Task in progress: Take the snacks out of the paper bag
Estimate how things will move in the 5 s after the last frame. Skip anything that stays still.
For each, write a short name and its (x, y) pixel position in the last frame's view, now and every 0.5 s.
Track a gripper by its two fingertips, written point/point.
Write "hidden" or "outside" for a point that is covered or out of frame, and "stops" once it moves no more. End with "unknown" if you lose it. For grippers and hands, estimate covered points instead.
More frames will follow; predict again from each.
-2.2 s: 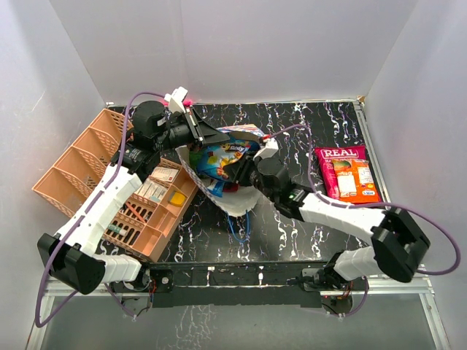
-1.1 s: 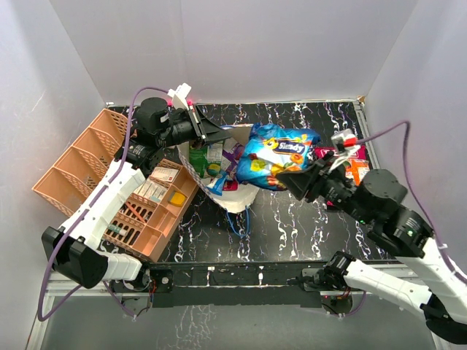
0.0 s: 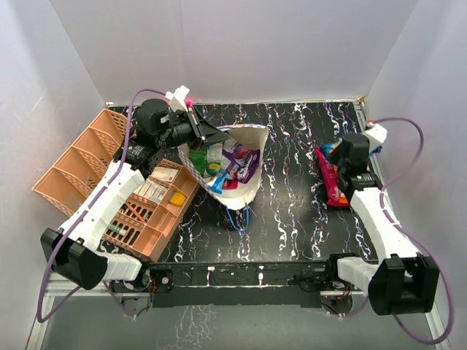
blue snack bag: (350, 152) (349, 159) (348, 162) (349, 164) (346, 170) (341, 172) (340, 172) (341, 173) (335, 173) stops
robot's right gripper: (338, 148)/(344, 153) (351, 151)/(355, 156) (343, 168)/(347, 174) (342, 170)/(349, 183) (349, 172)/(359, 194) (331, 144)/(346, 160) (342, 145)/(351, 161) (349, 141)/(360, 156) (279, 138)/(295, 142) (277, 157)/(298, 161) (272, 163)/(291, 161)

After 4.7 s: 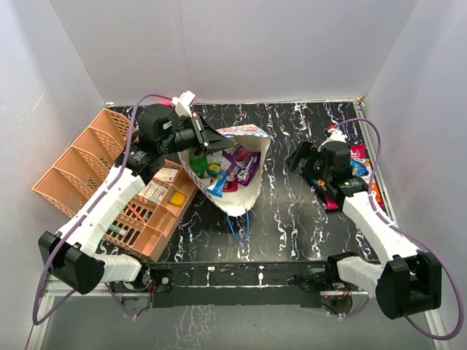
robot's left gripper: (234, 143)/(234, 143) (234, 143)/(234, 143) (233, 142)/(233, 142) (235, 143)/(235, 143) (234, 148)/(234, 148) (231, 154)/(231, 154) (231, 157)/(231, 156) (231, 156)/(231, 156) stops
robot's right gripper: (286, 161)/(309, 167) (248, 170)/(261, 157) (210, 189)/(227, 178) (223, 177)/(245, 176) (220, 163)/(246, 163) (224, 160)/(249, 156) (231, 169)/(240, 167) (228, 166)/(230, 166) (228, 167)/(234, 166) (232, 161)/(249, 167) (230, 157)/(245, 163)

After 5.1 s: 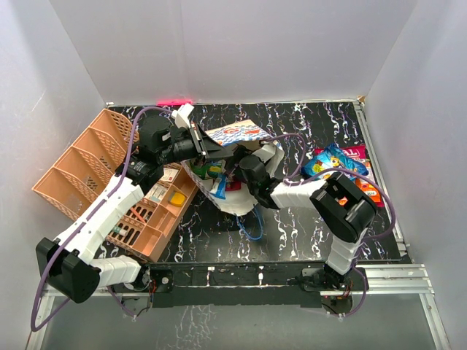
blue checkered paper bag: (231, 166) (233, 162) (231, 154) (230, 155) (227, 163) (229, 163) (231, 160) (231, 156) (233, 159) stops
purple and white snack bag: hidden hidden hidden hidden (236, 166) (239, 165) (239, 164) (237, 163) (242, 165) (289, 165) (314, 143)
robot's left gripper: (232, 153)/(233, 153) (232, 153)/(232, 153) (231, 154)/(231, 153) (230, 155)/(230, 155) (235, 147)/(236, 147) (239, 143)/(239, 143) (239, 147)/(239, 146) (238, 150)/(238, 149) stops
robot's right gripper: (229, 156)/(245, 163) (228, 154)/(248, 165) (222, 150)/(236, 156) (223, 148)/(225, 149) (239, 152)/(241, 152) (247, 173)/(253, 175) (245, 172)/(262, 180) (242, 168)/(247, 170) (242, 165)/(246, 165) (286, 177)/(290, 176) (313, 149)/(318, 150)

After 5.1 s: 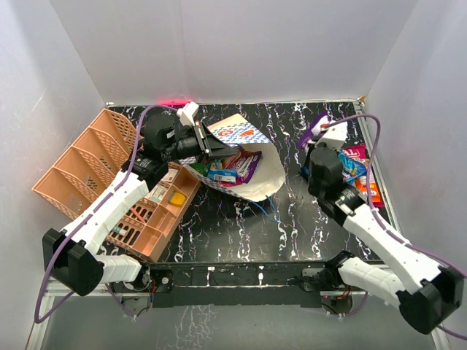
blue checkered paper bag: (236, 159) (236, 159) (236, 159) (236, 159) (236, 159) (236, 161) (236, 161) (237, 163) (238, 168) (238, 171) (236, 173)
blue snack bag: (334, 171) (329, 175) stops
purple and white snack bag: (319, 136) (351, 157) (352, 163) (345, 164) (338, 164) (334, 164) (336, 166) stops
robot's left gripper: (236, 151)/(236, 151) (236, 153)/(236, 153) (236, 153)/(236, 153) (236, 154)/(236, 154) (236, 160)/(236, 160) (239, 162)/(239, 162) (240, 160)/(240, 160) (252, 169)/(252, 169) (261, 173)/(262, 173) (276, 170)/(276, 170) (270, 163)/(270, 163)
robot's right gripper: (316, 144)/(321, 145) (351, 158)/(353, 161) (352, 168)/(355, 174) (359, 169)/(371, 191) (341, 139)/(360, 155) (337, 149)/(356, 167) (358, 168)/(370, 190) (353, 129)/(369, 148) (285, 176)/(297, 178) (272, 204)/(280, 202) (235, 219)/(248, 217)

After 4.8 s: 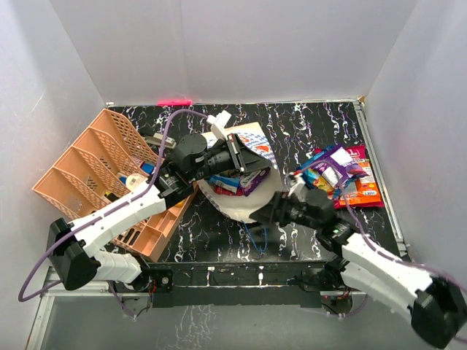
blue checkered paper bag: (236, 172) (235, 174) (236, 176) (235, 176) (234, 176) (234, 176) (233, 172) (231, 167) (233, 168) (238, 175) (242, 179)
robot's left gripper: (272, 162)/(272, 162) (268, 168)/(268, 168) (271, 169)/(271, 169) (268, 170)/(268, 170) (270, 170)/(270, 170) (268, 173)/(268, 173) (266, 175)/(266, 175) (262, 175)/(262, 174) (258, 177)/(259, 177) (264, 175)/(264, 175) (261, 171)/(261, 171)
robot's right gripper: (250, 215)/(260, 214) (228, 211)/(240, 210) (212, 223)/(223, 220) (237, 201)/(254, 198) (220, 173)/(237, 172) (219, 161)/(241, 160) (218, 155)/(235, 156) (214, 153)/(227, 154) (224, 158)/(227, 158) (238, 166)/(240, 166) (258, 174)/(261, 174)

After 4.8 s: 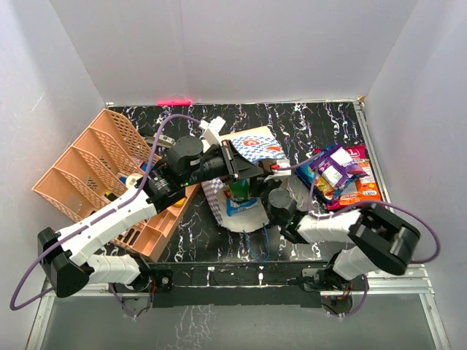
green snack bag: (242, 184) (258, 195) (270, 206) (295, 170) (305, 143) (339, 156) (349, 158) (352, 162) stops
robot's left gripper: (263, 170)/(263, 170) (260, 170)/(260, 170) (249, 162)/(249, 162) (240, 162)/(241, 162) (251, 168)/(251, 168) (262, 169)/(262, 169) (264, 168)/(264, 168) (265, 169)/(265, 169) (266, 169)/(266, 169) (268, 166)/(269, 166) (277, 159)/(277, 159)
robot's right gripper: (251, 170)/(254, 170) (268, 184)/(270, 184) (277, 200)/(280, 200) (308, 158)/(311, 158) (302, 136)/(306, 137) (349, 151)/(351, 153) (363, 160)/(365, 162) (367, 168)/(368, 170) (363, 163)/(371, 175) (363, 153)/(380, 174) (329, 127)/(354, 141)

